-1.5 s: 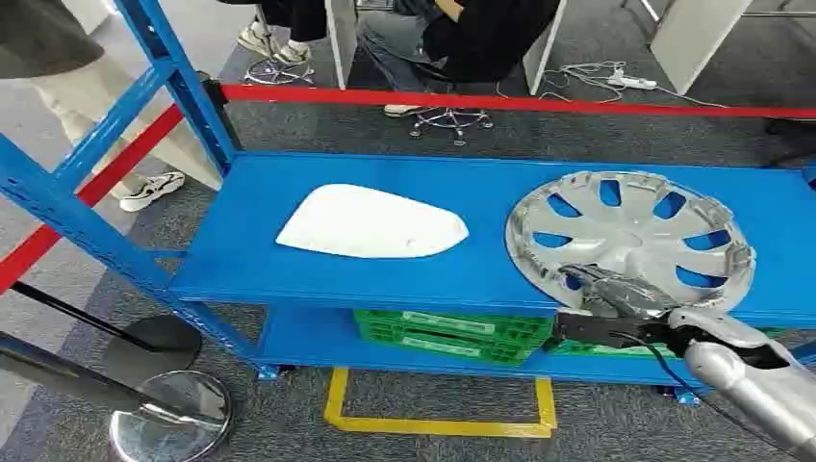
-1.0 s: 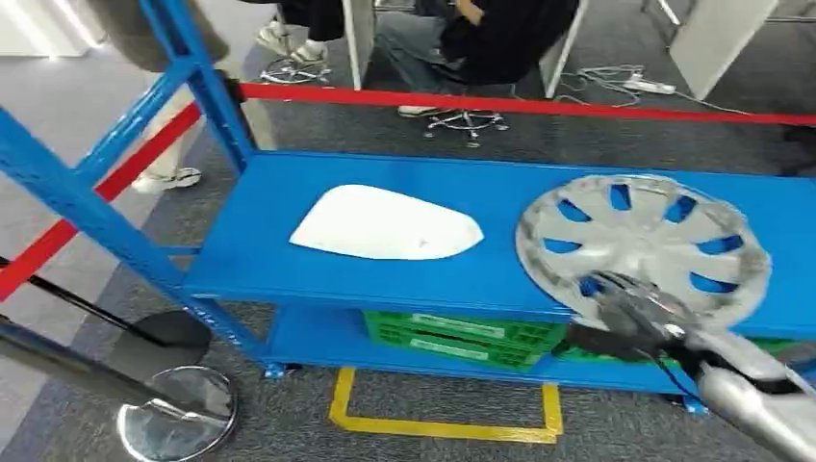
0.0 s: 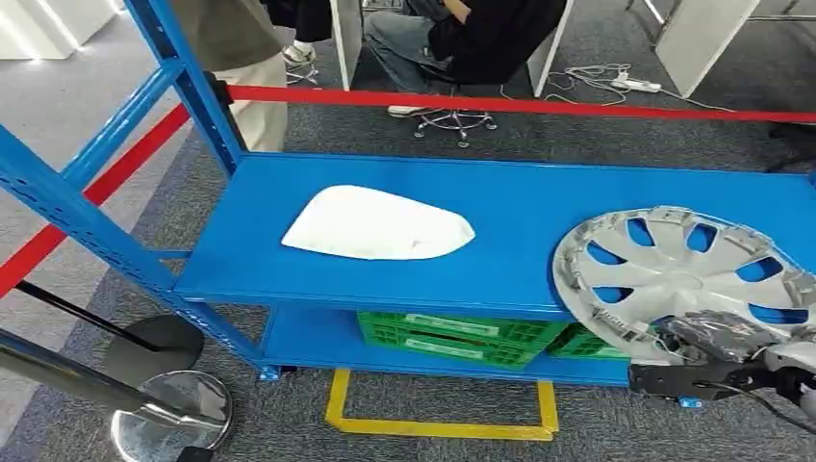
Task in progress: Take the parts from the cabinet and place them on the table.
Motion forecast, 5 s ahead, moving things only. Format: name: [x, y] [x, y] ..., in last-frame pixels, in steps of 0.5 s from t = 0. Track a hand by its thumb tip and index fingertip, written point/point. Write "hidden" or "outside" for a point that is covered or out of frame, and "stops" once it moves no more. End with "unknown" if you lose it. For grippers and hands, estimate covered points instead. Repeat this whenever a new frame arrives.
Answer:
grey plastic hubcap: [686, 288] [688, 289] [690, 290] [699, 266] [690, 220] [645, 163] [531, 130] [434, 138] [409, 145] [414, 143] [419, 140]
right robot hand: [663, 350]/[653, 328] [665, 349]/[657, 328] [667, 348]/[661, 328] [679, 333]/[673, 315] [669, 310]/[667, 290] [615, 287]/[625, 258] [514, 270]/[528, 233] [432, 276]/[443, 241] [401, 280]/[413, 245] [398, 277]/[416, 242] [394, 275]/[419, 238]

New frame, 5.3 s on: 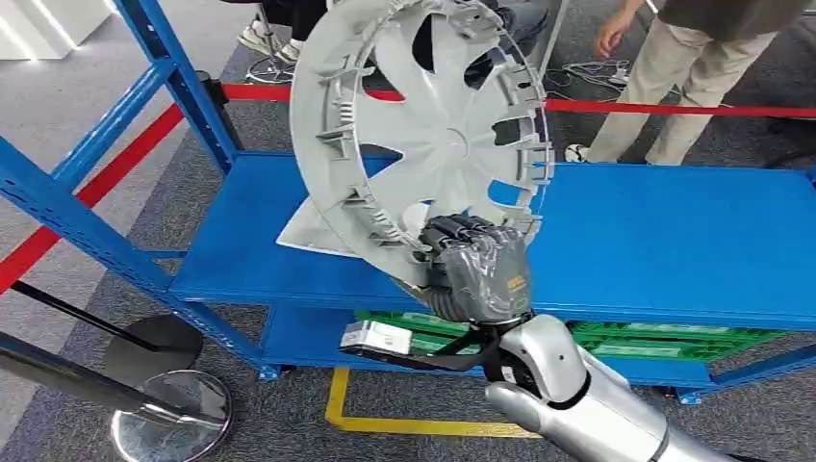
grey plastic hubcap: [422, 139] [423, 143] [430, 144] [460, 139] [489, 142] [519, 146] [572, 155] [661, 171] [717, 182] [724, 184] [734, 189]
right robot hand: [391, 273]/[421, 236] [387, 275]/[425, 240] [387, 276]/[432, 243] [403, 272]/[452, 243] [418, 267]/[472, 244] [433, 262]/[492, 245] [465, 262]/[529, 252] [522, 271]/[594, 268] [558, 276]/[635, 278] [563, 277]/[642, 280] [571, 279]/[652, 284]

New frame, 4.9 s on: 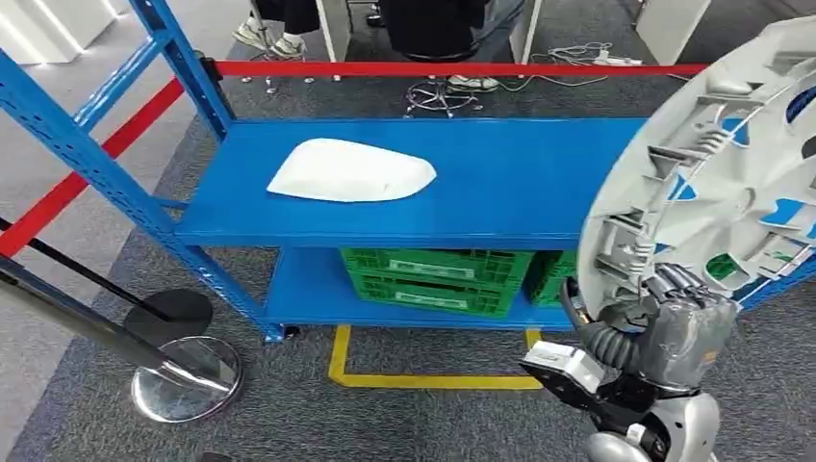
grey plastic hubcap: [729, 186] [753, 198] [772, 211] [784, 227] [792, 231] [799, 241] [807, 254] [811, 262] [812, 267] [813, 270] [813, 274]
right robot hand: [567, 278]/[648, 282] [587, 282]/[670, 291] [604, 285]/[689, 297] [615, 286]/[705, 299] [623, 284]/[714, 299] [629, 287]/[724, 305] [639, 290]/[735, 310] [646, 291]/[746, 313] [650, 292]/[750, 314] stops

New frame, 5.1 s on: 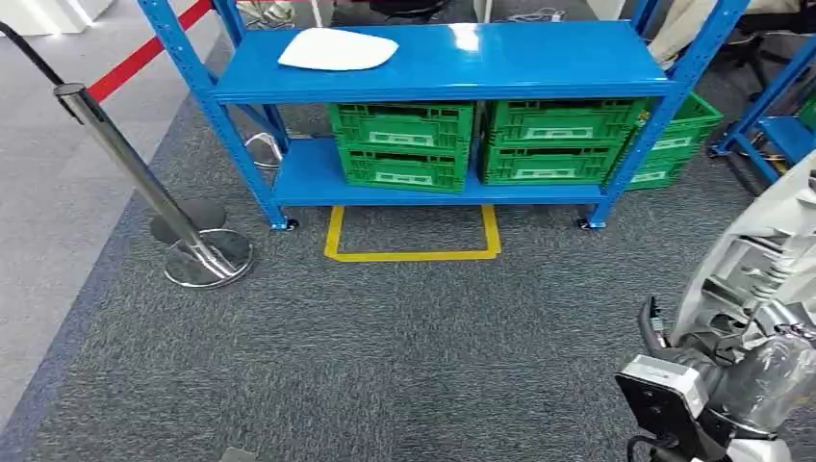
grey plastic hubcap: [813, 274] [814, 283] [814, 294] [814, 308] [814, 322] [814, 337] [814, 356] hidden hidden hidden hidden
right robot hand: [651, 297]/[753, 318] [663, 296]/[771, 322] [671, 296]/[780, 329] [684, 299]/[794, 337] [698, 302]/[807, 346] [716, 305]/[813, 356] [747, 311]/[814, 370] outside outside outside outside

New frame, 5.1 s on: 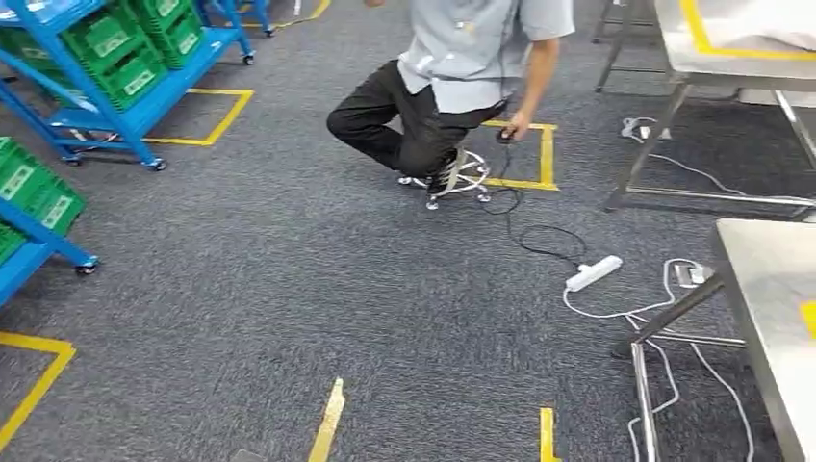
grey plastic hubcap: hidden hidden hidden hidden hidden hidden [760, 230] [744, 196] [725, 154] [705, 112] [722, 102]
right robot hand: outside outside outside outside outside outside [602, 285]/[699, 294] [597, 257]/[682, 256] [592, 223]/[662, 209] [587, 189]/[641, 162] [589, 171]/[636, 138]

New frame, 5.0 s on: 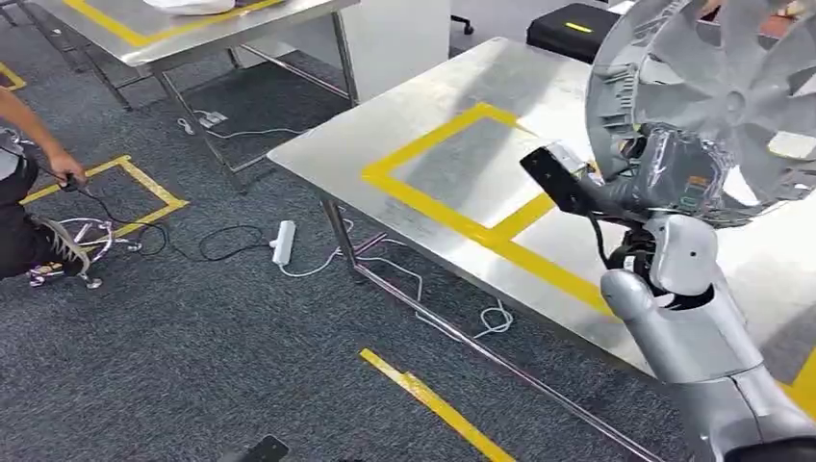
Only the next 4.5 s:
grey plastic hubcap: [722, 102] [755, 123] [752, 146] [722, 179] [656, 218] [638, 222] [620, 217] [639, 223] [624, 218] [639, 218]
right robot hand: [589, 171]/[636, 138] [625, 182]/[667, 154] [633, 208]/[658, 176] [621, 234]/[640, 201] [590, 256]/[608, 226] [576, 253]/[596, 217] [572, 240]/[598, 176] [615, 202]/[658, 119] [718, 190]/[770, 145] [778, 264]/[793, 221]

